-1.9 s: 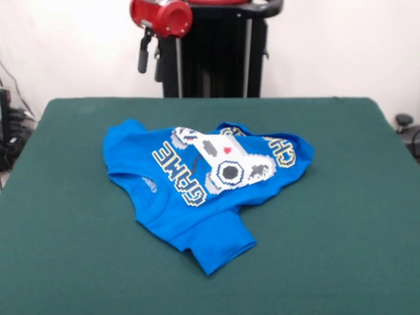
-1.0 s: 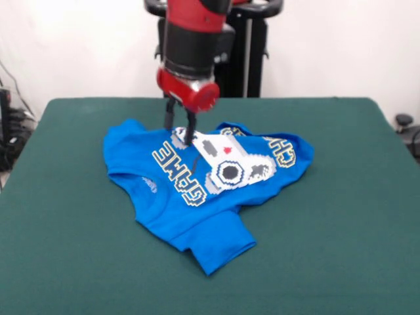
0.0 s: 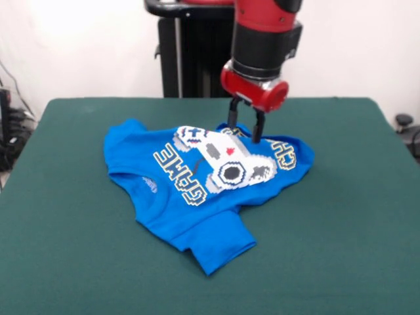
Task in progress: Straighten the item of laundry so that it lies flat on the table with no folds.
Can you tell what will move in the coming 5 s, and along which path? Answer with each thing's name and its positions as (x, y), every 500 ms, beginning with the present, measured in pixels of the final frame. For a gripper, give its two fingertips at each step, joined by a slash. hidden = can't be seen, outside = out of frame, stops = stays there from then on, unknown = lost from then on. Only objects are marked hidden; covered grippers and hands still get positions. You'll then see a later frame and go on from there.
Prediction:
blue printed T-shirt: (204, 182) (204, 182) (204, 182) (204, 182) (204, 182) (204, 182) (202, 177) (199, 171) stops
gripper: (253, 142)/(236, 131) (258, 147)/(241, 136) (257, 161)/(241, 151) (281, 144)/(263, 134) (285, 138)/(267, 128) (269, 147)/(253, 137) (252, 148)/(238, 138) (245, 130)/(232, 120) (240, 130)/(227, 120) (242, 128)/(229, 117) (250, 122)/(236, 113)

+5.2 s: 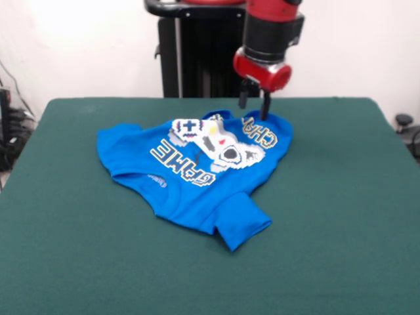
gripper: (261, 119)/(246, 110) (273, 116)/(258, 107) (257, 114)/(243, 104) (247, 111)/(233, 101) (235, 108)/(221, 98) (225, 108)/(212, 97) (215, 111)/(203, 100) (200, 112)/(188, 101) (207, 112)/(195, 103) (217, 114)/(204, 105) (224, 115)/(211, 106)

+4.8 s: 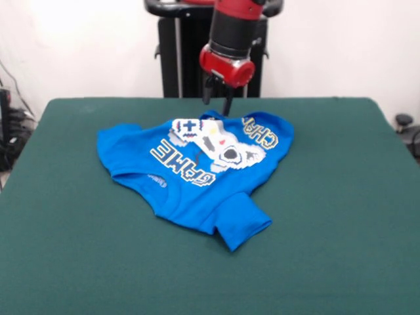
gripper: (222, 114)/(208, 106) (229, 115)/(215, 106) (234, 118)/(220, 109) (223, 118)/(210, 108) (215, 117)/(202, 107) (215, 118)/(201, 109) (210, 122)/(197, 112) (205, 125)/(192, 115) (204, 127)/(192, 119) (215, 130)/(204, 124) (216, 128)/(216, 128)

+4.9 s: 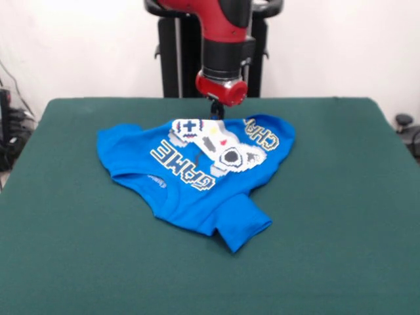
blue printed T-shirt: (199, 171) (199, 171) (209, 170) (228, 158) (236, 136) stops
gripper: (216, 129)/(216, 129) (225, 125)/(225, 125) (256, 121)/(256, 121) (273, 98)/(273, 98) (269, 72)/(269, 72) (264, 72)/(257, 68) (275, 76)/(261, 70) (280, 70)/(265, 64) (262, 86)/(250, 78) (223, 116)/(213, 105) (200, 148)/(192, 137)

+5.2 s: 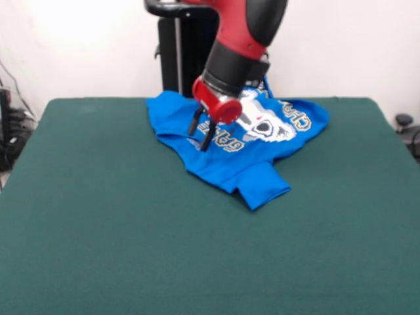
blue printed T-shirt: (235, 135) (235, 135) (235, 135) (235, 135) (235, 135) (234, 135) (227, 140) (219, 141) (212, 141) stops
gripper: (200, 152)/(191, 140) (196, 157)/(186, 146) (191, 158)/(180, 147) (211, 164)/(197, 154) (230, 170)/(214, 160) (227, 174)/(212, 162) (211, 176)/(197, 162) (164, 168)/(152, 152) (143, 167)/(132, 149) (126, 159)/(117, 141) (130, 163)/(119, 145)

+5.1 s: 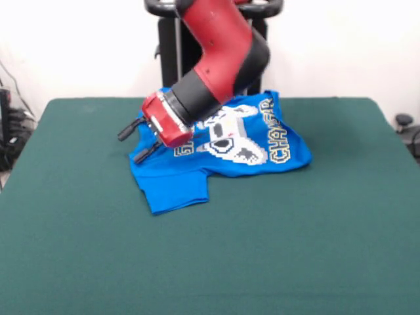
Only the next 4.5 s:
gripper: (133, 161)/(122, 144) (149, 137)/(138, 122) (193, 135)/(180, 122) (234, 140)/(220, 129) (249, 133)/(235, 123) (275, 117)/(261, 108) (290, 117)/(276, 109) (287, 116)/(273, 108) (286, 116)/(275, 109) (284, 114)/(284, 114)

